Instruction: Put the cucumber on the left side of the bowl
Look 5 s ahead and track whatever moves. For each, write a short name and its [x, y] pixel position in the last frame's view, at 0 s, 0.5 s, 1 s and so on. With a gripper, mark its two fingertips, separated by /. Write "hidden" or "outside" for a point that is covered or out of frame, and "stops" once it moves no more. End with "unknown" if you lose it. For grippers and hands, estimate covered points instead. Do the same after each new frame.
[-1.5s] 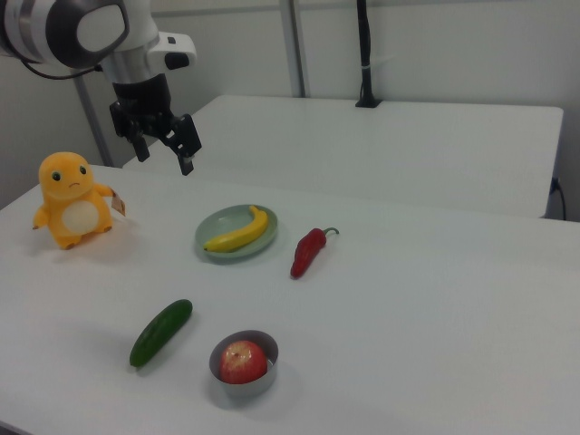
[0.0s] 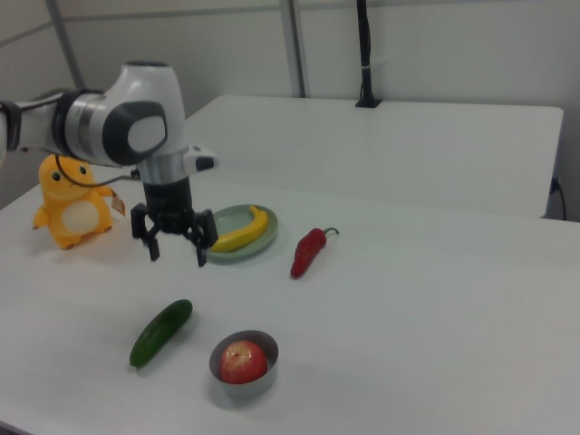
green cucumber: [161, 332] [161, 332] [161, 332] [161, 332] [163, 331] [168, 331] [192, 332] [203, 339] [207, 349] [210, 355] [210, 355]
gripper: [203, 264]/[160, 258] [194, 299]/[152, 295] [194, 319]/[152, 316] [190, 321]/[151, 318] [182, 325]/[161, 323] [185, 322]/[165, 319] [210, 321]/[189, 319] [228, 329]/[207, 327] [229, 330]/[206, 327] [238, 326]/[196, 321] [241, 319]/[199, 314]

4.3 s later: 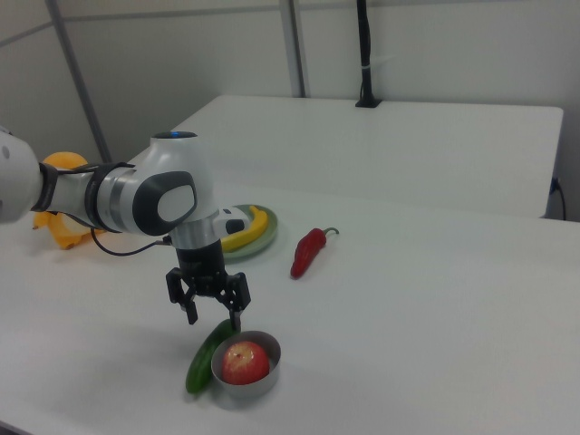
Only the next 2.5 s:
gripper: [236, 328]/[199, 323] [238, 326]/[197, 321] [233, 269]/[192, 262] [196, 190]/[152, 180] [191, 169]/[149, 158] [194, 166]/[151, 155]

